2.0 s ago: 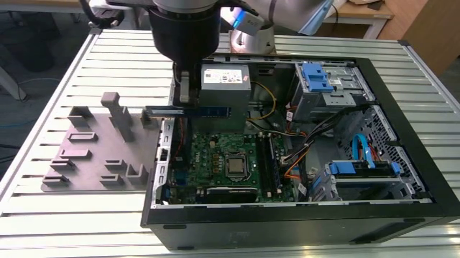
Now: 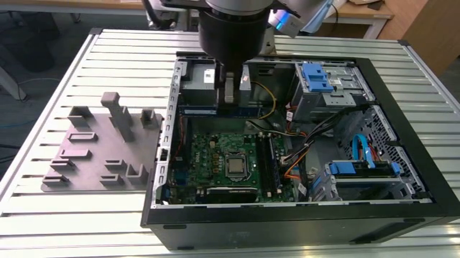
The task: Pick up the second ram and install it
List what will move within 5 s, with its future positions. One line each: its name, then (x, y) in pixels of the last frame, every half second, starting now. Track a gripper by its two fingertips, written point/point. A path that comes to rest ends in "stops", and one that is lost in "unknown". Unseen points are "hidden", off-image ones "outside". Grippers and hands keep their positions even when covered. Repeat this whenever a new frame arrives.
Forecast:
dark RAM stick: (220, 112) (226, 115) (232, 118) (238, 121) (241, 124) (245, 127) (248, 130) (250, 134) (252, 137) (254, 140) (255, 142)
gripper: (224, 113)/(224, 114) (231, 116)/(231, 116) (237, 120)/(237, 120) (241, 123)/(241, 123) (244, 126)/(244, 126) (247, 129)/(247, 129) (251, 132)/(251, 132) (255, 134)/(255, 135) (257, 137)/(257, 138) (257, 140)/(257, 141) (257, 143)/(257, 144)

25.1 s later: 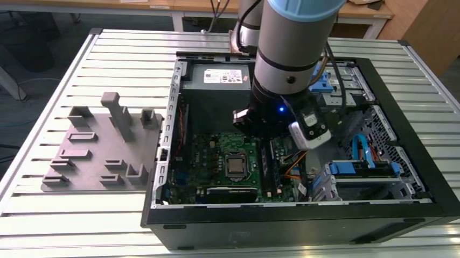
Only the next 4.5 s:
dark RAM stick: (264, 148) (264, 149) (264, 150) (264, 152) (264, 154) (264, 156) (264, 157) (264, 159) stops
gripper: (263, 145)/(263, 145) (263, 145)/(262, 145) (263, 146)/(262, 146) (262, 148)/(262, 148) (262, 149)/(262, 149) (263, 152)/(263, 152) (263, 154)/(262, 154) (262, 155)/(262, 155) stops

